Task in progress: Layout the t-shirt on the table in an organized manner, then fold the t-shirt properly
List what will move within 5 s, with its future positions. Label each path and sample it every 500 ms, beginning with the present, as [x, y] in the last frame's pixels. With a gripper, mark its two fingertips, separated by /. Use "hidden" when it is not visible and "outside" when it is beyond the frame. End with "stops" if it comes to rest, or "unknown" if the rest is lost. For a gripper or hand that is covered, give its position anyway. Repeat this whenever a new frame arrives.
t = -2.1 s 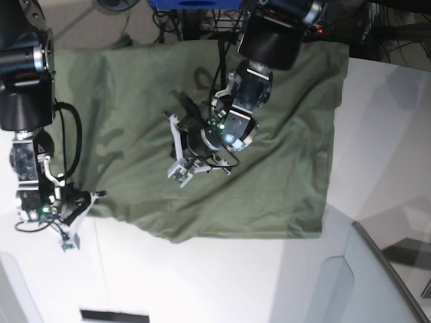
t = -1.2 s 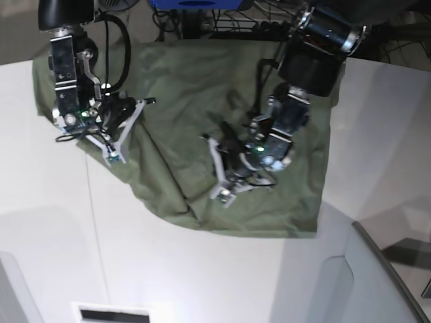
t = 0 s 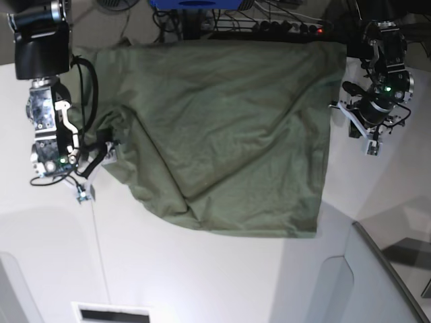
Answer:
green t-shirt: [209, 131] [208, 131] [207, 131] [208, 131] [211, 131] [212, 131] [214, 130] [222, 127] stops
robot's right gripper: [111, 154]/[80, 162] [106, 152]/[104, 152] [71, 169]/[68, 169] [108, 85]/[105, 85] [131, 135]/[102, 136] [145, 150]/[120, 148] [163, 146]/[162, 146] [208, 105]/[188, 113] [155, 126]/[132, 128] [141, 124]/[139, 125] [129, 150]/[128, 150]

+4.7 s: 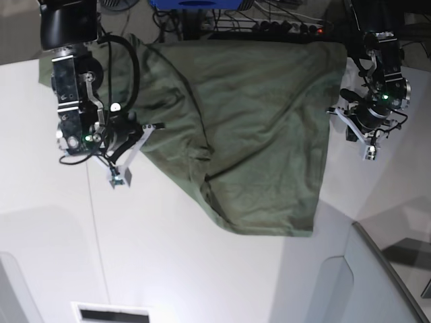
green t-shirt: [222, 127] [222, 129] [177, 139] [156, 143] [152, 143] [153, 143] [176, 146] [179, 148] [179, 148] [179, 150] [179, 166]
robot's left gripper: [350, 139]/[350, 139] [350, 140]/[350, 140] [330, 139]/[330, 139] [317, 145]/[317, 145] [205, 196]/[205, 196] [244, 194]/[244, 194] [302, 194]/[302, 194] [287, 232]/[286, 232] [296, 230]/[296, 230] [276, 222]/[276, 222] [321, 190]/[321, 190]
robot's right gripper: [139, 137]/[139, 137] [110, 174]/[110, 174] [55, 292]/[52, 293] [84, 254]/[54, 258] [37, 183]/[37, 183] [29, 141]/[29, 141] [58, 174]/[58, 174] [71, 201]/[70, 201] [88, 117]/[88, 117] [90, 101]/[90, 101] [60, 153]/[60, 153]

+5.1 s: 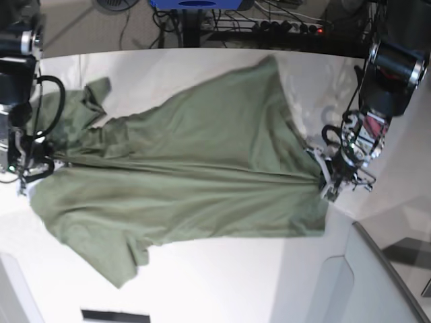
green t-shirt: [179, 170] [182, 167] [175, 168] [175, 168] [173, 168] [162, 170] [158, 178] stops
robot's left gripper: [322, 181]/[322, 181] [311, 135]/[311, 135] [339, 195]/[339, 195] [279, 192]/[279, 192] [293, 196]/[293, 196] [286, 199]/[286, 199] [278, 206]/[277, 206] [299, 227]/[299, 227] [370, 158]/[347, 151] [358, 130]/[337, 127] [358, 138]/[328, 135]
robot's right gripper: [51, 154]/[51, 154] [62, 197]/[62, 197] [71, 202]/[71, 202] [170, 121]/[169, 121] [147, 101]/[147, 101] [105, 126]/[105, 126] [88, 164]/[87, 164] [70, 179]/[70, 179] [99, 111]/[91, 111] [135, 86]/[126, 86] [142, 88]/[114, 85]

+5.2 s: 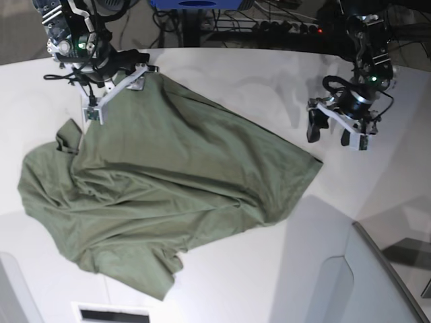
green t-shirt: [160, 180] [160, 180] [160, 180] [161, 180] [164, 178] [167, 176] [169, 175] stops
robot's left gripper: [341, 144]/[312, 141] [332, 152]/[303, 152] [325, 153]/[299, 153] [313, 160]/[297, 160] [307, 171]/[306, 171] [333, 182]/[333, 182] [336, 188]/[336, 188] [342, 183]/[342, 183] [344, 182]/[343, 182] [358, 183]/[339, 191] [356, 191]/[335, 196]
robot's right gripper: [143, 88]/[115, 85] [140, 88]/[112, 85] [139, 85]/[111, 83] [139, 85]/[111, 83] [139, 85]/[111, 83] [140, 83]/[112, 80] [165, 72]/[140, 68] [167, 85]/[144, 83] [166, 88]/[144, 85] [169, 84]/[146, 82] [171, 81]/[148, 79]

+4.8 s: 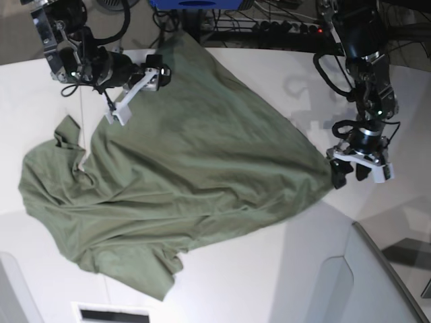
green t-shirt: [170, 173] [170, 173] [170, 173] [171, 173] [173, 173] [175, 175] [176, 177] [176, 177] [176, 177] [176, 177] [180, 178]
robot's left gripper: [359, 180]/[339, 187] [350, 187]/[329, 192] [347, 187]/[327, 192] [344, 190]/[344, 190] [350, 190]/[349, 190] [339, 227]/[338, 227] [341, 254]/[340, 254] [345, 257]/[344, 257] [358, 273]/[348, 275] [227, 170]/[226, 170] [234, 130]/[234, 130]
robot's right gripper: [171, 81]/[148, 79] [171, 81]/[148, 79] [171, 81]/[148, 79] [171, 81]/[148, 79] [171, 81]/[148, 79] [158, 91]/[127, 84] [190, 77]/[157, 76] [202, 75]/[181, 77] [192, 74]/[190, 75] [146, 94]/[145, 94] [87, 132]/[86, 132]

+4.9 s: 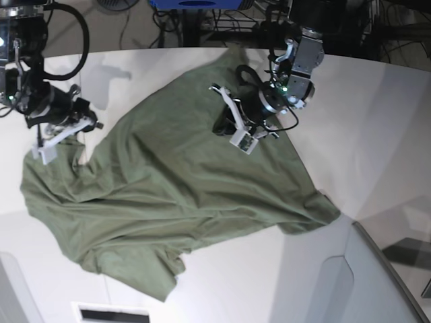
green t-shirt: [176, 177] [195, 180] [199, 176] [199, 176] [197, 174] stops
robot's left gripper: [223, 130]/[223, 130] [315, 154]/[315, 154] [294, 135]/[294, 135] [334, 140]/[334, 140] [335, 142]/[335, 142] [343, 143]/[343, 143] [380, 123]/[368, 125] [379, 102]/[363, 108] [377, 101]/[364, 105] [380, 95]/[360, 102] [380, 96]/[360, 103]
robot's right gripper: [96, 129]/[95, 129] [83, 134]/[83, 134] [87, 121]/[86, 120] [87, 134]/[86, 134] [71, 116]/[71, 115] [60, 123]/[57, 122] [67, 107]/[52, 96] [72, 98]/[58, 88] [80, 111]/[64, 102] [99, 80]/[84, 71] [95, 81]/[86, 76]

